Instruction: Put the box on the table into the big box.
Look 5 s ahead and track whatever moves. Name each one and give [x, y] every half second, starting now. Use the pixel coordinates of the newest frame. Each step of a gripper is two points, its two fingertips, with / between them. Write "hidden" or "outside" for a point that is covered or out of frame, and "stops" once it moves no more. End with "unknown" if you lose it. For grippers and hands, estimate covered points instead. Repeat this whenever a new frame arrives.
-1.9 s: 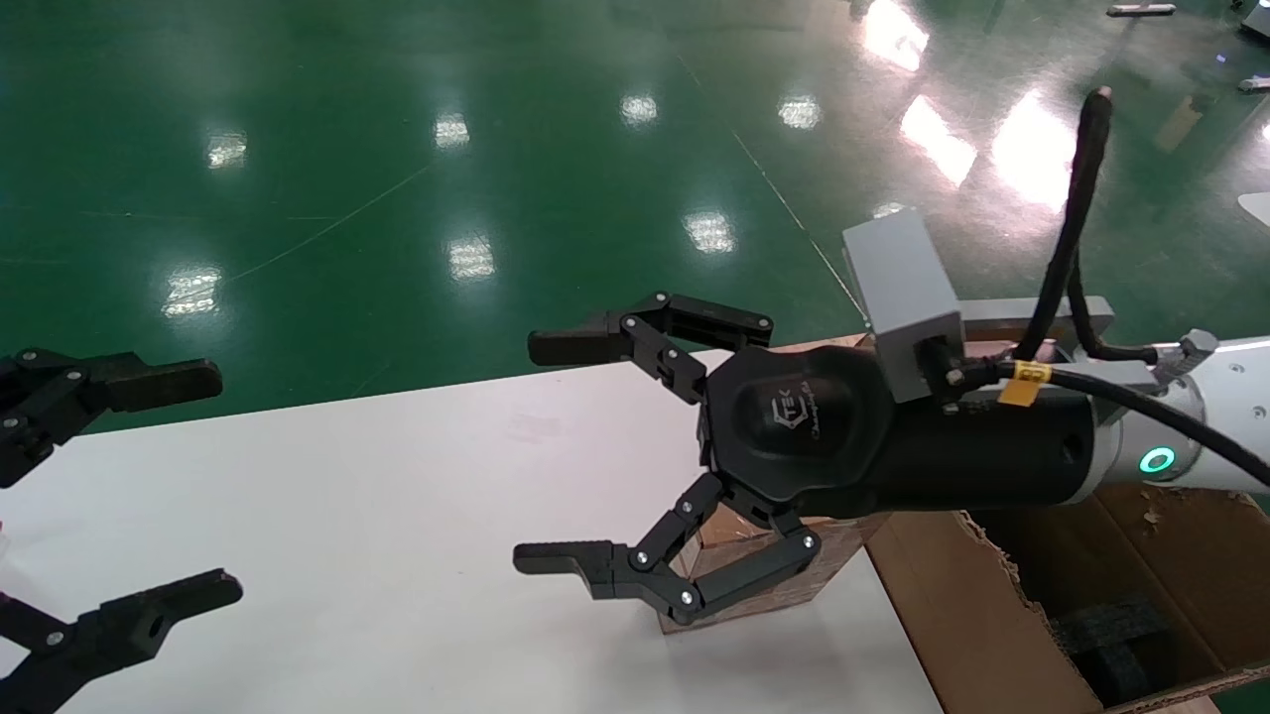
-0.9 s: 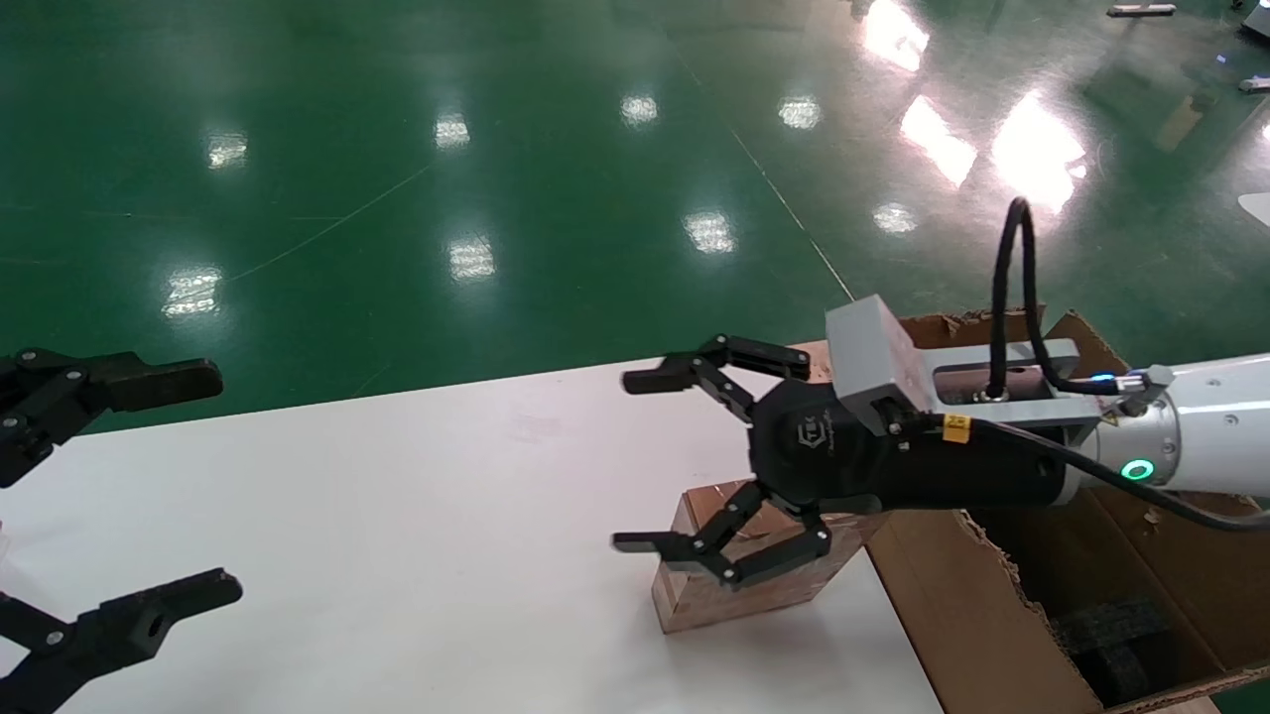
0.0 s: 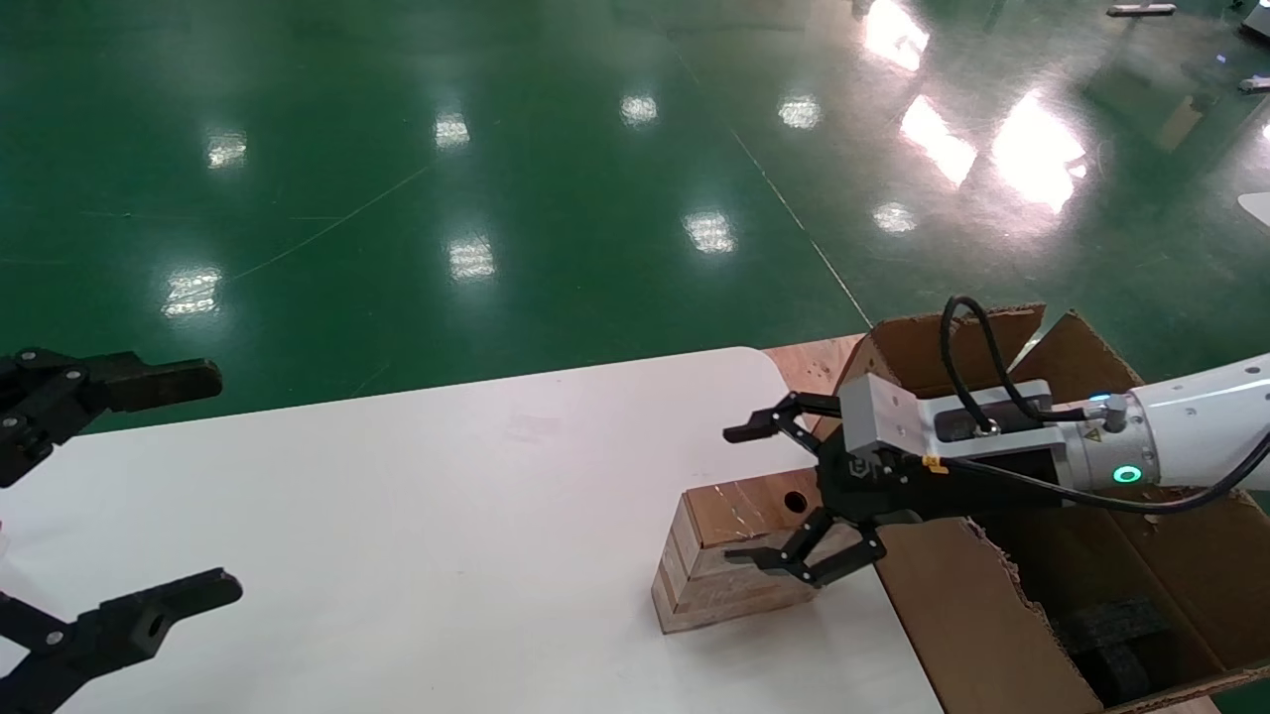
small brown cardboard box: [756, 545] [756, 545] [756, 545] [756, 545] [756, 545] [756, 545] [756, 545] [761, 547] [741, 525] [904, 299] [1153, 311]
left gripper: [218, 379]/[238, 585] [218, 379]/[238, 585] [218, 379]/[238, 585] [220, 381]/[242, 581] [244, 399]/[261, 540] [264, 425]/[273, 496] [267, 444]/[271, 475] stops
right gripper: [724, 434]/[724, 555] [738, 440]/[740, 560] [752, 445]/[756, 564] [760, 448]/[766, 567] [761, 452]/[767, 571] [762, 454]/[768, 573] [757, 462]/[760, 564] [753, 478]/[749, 546] [743, 450]/[729, 516] [954, 206]/[910, 261] [1234, 212]/[1193, 244]

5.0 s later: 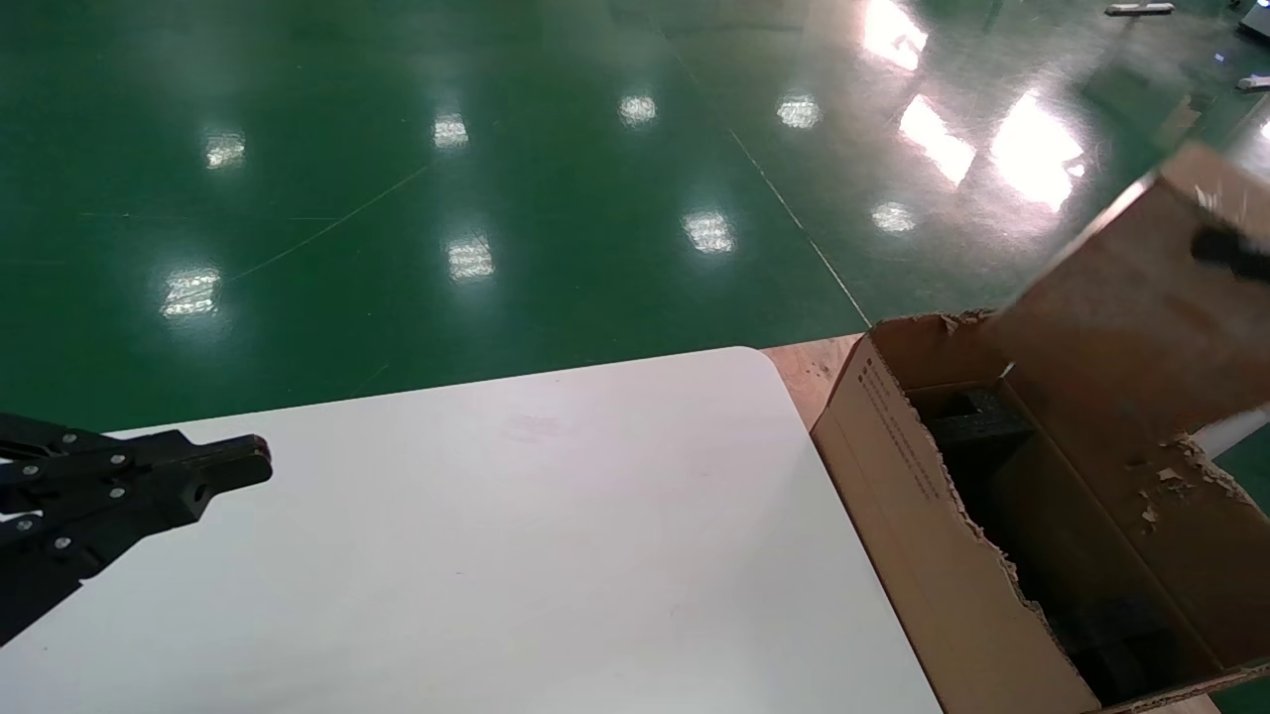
small brown cardboard box: [1153, 311] [1147, 389] [1137, 413] [1143, 435] [1149, 457] [1150, 472] [1137, 472] [1135, 473] [1136, 481] [1137, 488] [1135, 497]
right gripper: [1234, 212]/[1193, 244] [1198, 303]/[1165, 331] [1197, 335]/[1161, 359] [1203, 357]/[1168, 380] [1210, 379]/[1175, 402] [1206, 393]/[1170, 415] [1180, 396]/[1142, 416] [1175, 396]/[1137, 416] [1176, 405]/[1138, 424] [1176, 413]/[1139, 432] [1173, 424]/[1135, 442]

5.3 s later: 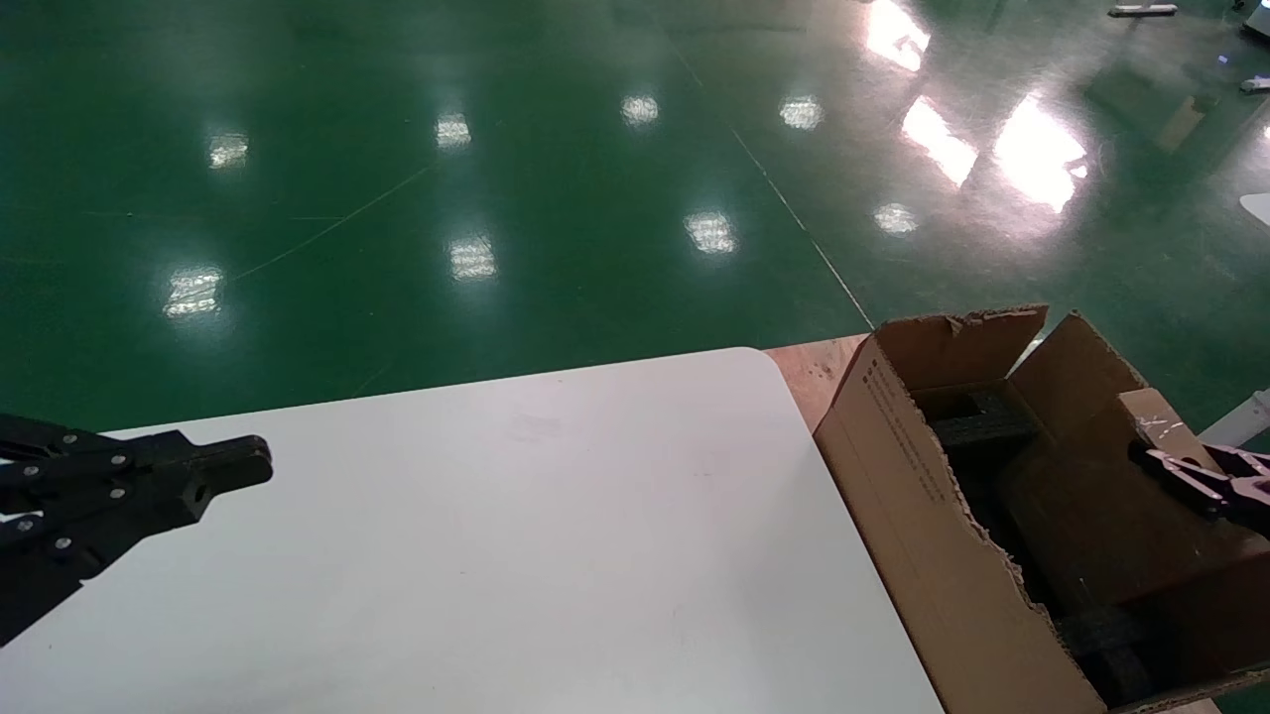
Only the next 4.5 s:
small brown cardboard box: [1131, 506] [1128, 510] [1124, 514] [1099, 511] [1060, 531] [1036, 553] stops
left gripper: [268, 450]/[270, 468] [268, 450]/[270, 468] [268, 450]/[270, 468] [265, 436]/[272, 485] [250, 407]/[265, 527] [229, 384]/[250, 568] [218, 378]/[239, 584] stops
right gripper: [1167, 432]/[1129, 450] [1162, 439]/[1124, 457] [1157, 446]/[1119, 463] [1166, 455]/[1115, 468] [1164, 443]/[1095, 458] [1088, 346]/[1015, 385] [983, 225]/[917, 294] [944, 218]/[883, 292] [863, 204]/[812, 288] [754, 214]/[714, 315]

